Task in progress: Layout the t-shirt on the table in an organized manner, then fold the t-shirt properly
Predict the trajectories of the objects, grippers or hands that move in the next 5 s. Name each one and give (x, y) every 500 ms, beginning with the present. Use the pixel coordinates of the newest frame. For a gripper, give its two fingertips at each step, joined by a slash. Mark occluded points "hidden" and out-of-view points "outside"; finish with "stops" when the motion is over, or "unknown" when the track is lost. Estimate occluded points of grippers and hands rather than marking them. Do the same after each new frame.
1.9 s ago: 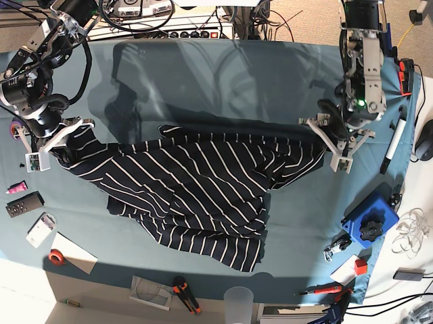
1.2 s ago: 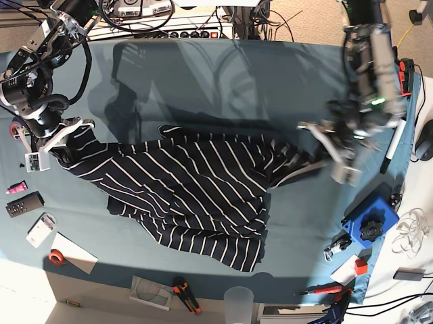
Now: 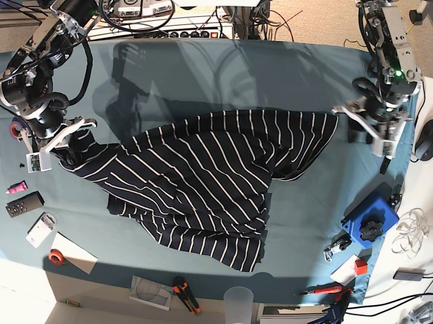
navy white-striped t-shirt: (206, 178) (206, 178) (206, 178) (206, 178) (206, 176) (200, 177) (196, 171) (210, 193) (213, 245) (216, 286) (212, 267)
robot's left gripper: (368, 146)/(351, 145) (369, 132)/(345, 134) (346, 139)/(326, 141) (335, 134)/(316, 135) (312, 131)/(311, 131) (337, 140)/(337, 140) (364, 127)/(363, 127) (347, 212)/(346, 211) (362, 321)/(361, 321) outside (359, 276)/(358, 276)
robot's right gripper: (82, 155)/(80, 156) (82, 155)/(80, 156) (82, 155)/(80, 156) (82, 155)/(80, 155) (84, 154)/(82, 154) (67, 158)/(66, 159) (52, 149)/(51, 150) (71, 221)/(70, 221) outside outside outside

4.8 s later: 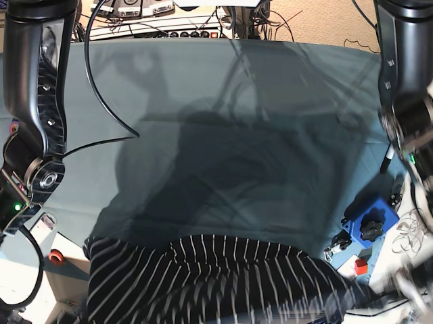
navy white-striped t-shirt: (216, 283) (206, 241) (206, 181) (206, 159) (229, 155) (229, 155) (231, 154) (234, 155) (237, 156) (236, 157) (232, 155)
robot's left gripper: (370, 315)/(369, 315) (362, 217)/(362, 217) (352, 128)/(352, 128) (352, 89)/(352, 89) (385, 92)/(385, 92) (386, 91)/(385, 91) (405, 104)/(405, 104) (416, 133)/(416, 132) stops
robot's right gripper: outside (73, 236)/(72, 236) (51, 128)/(50, 127) (44, 79)/(44, 79) (52, 63)/(52, 63) (55, 80)/(55, 80) (114, 81)/(109, 82) (142, 65)/(136, 66) (158, 69)/(158, 69) (116, 148)/(115, 148) (131, 146)/(122, 149)

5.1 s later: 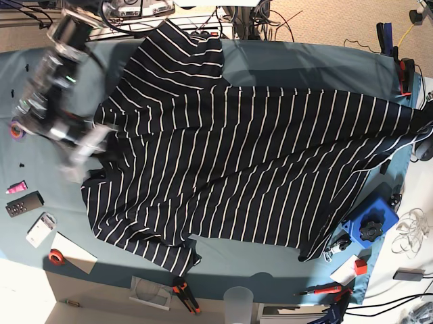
navy white-striped t-shirt: (231, 155) (231, 155) (231, 155) (232, 155) (230, 157) (226, 164) (222, 173) (218, 182) (216, 187) stops
robot's left gripper: (417, 134)/(416, 134) (417, 134)/(416, 134) (417, 134)/(416, 134) (417, 134)/(416, 134) (409, 118)/(408, 117) (392, 84)/(391, 84) (396, 114)/(396, 114) (375, 145)/(375, 145) (372, 178)/(371, 178) (365, 183)/(364, 183) (361, 194)/(360, 195)
robot's right gripper: (122, 149)/(113, 152) (110, 85)/(102, 88) (148, 51)/(139, 55) (170, 50)/(167, 52) (134, 68)/(133, 69) (79, 76)/(78, 77) (85, 97)/(84, 97) (100, 125)/(99, 125) (99, 156)/(98, 156) (99, 166)/(98, 166) (103, 166)/(102, 166)

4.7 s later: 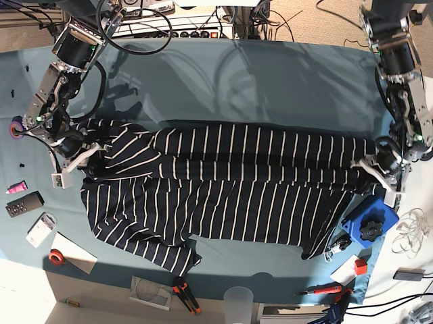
robot's left gripper: (366, 193)/(365, 193) (366, 199)/(357, 199) (376, 201)/(362, 202) (399, 198)/(387, 198) (405, 171)/(398, 171) (404, 159)/(396, 158) (403, 159)/(396, 158) (375, 157)/(364, 158) (374, 151)/(363, 153) (357, 157)/(346, 159) (352, 158)/(350, 158)
robot's right gripper: (103, 166)/(101, 166) (103, 166)/(102, 166) (99, 179)/(91, 179) (69, 199)/(61, 198) (57, 126)/(51, 123) (85, 122)/(75, 121) (114, 135)/(102, 135) (114, 134)/(103, 134) (114, 134)/(103, 134) (115, 134)/(103, 133) (105, 131)/(100, 131)

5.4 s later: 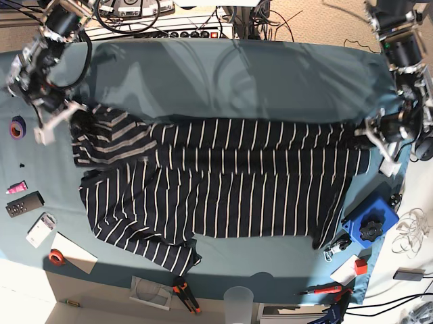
navy white-striped t-shirt: (211, 182) (213, 164) (214, 146) (215, 135) (214, 137) (212, 140) stops
robot's left gripper: (350, 142)/(349, 142) (357, 118)/(356, 118) (368, 106)/(367, 106) (374, 97)/(373, 97) (378, 102)/(371, 102) (417, 142)/(409, 141) stops
robot's right gripper: (94, 118)/(92, 118) (86, 80)/(85, 80) (86, 51)/(84, 51) (85, 52)/(84, 52) (85, 64)/(80, 64) (56, 99)/(51, 98) (77, 80)/(72, 80) (47, 86)/(39, 87) (79, 96)/(67, 101) (89, 86)/(89, 87) (76, 140)/(75, 140)

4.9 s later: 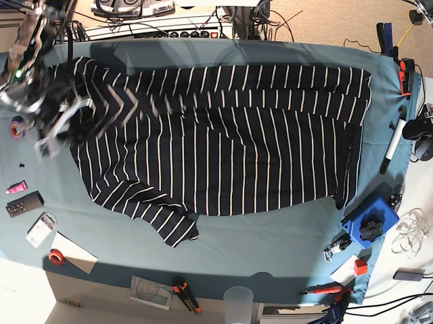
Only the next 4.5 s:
robot's right gripper: (77, 135)/(77, 135) (68, 140)/(67, 140) (70, 142)/(59, 145) (70, 197)/(60, 196) (97, 179)/(89, 179) (62, 146)/(61, 146) (65, 127)/(57, 127) (67, 197)/(58, 197) (112, 194)/(102, 195) (104, 183)/(103, 183)

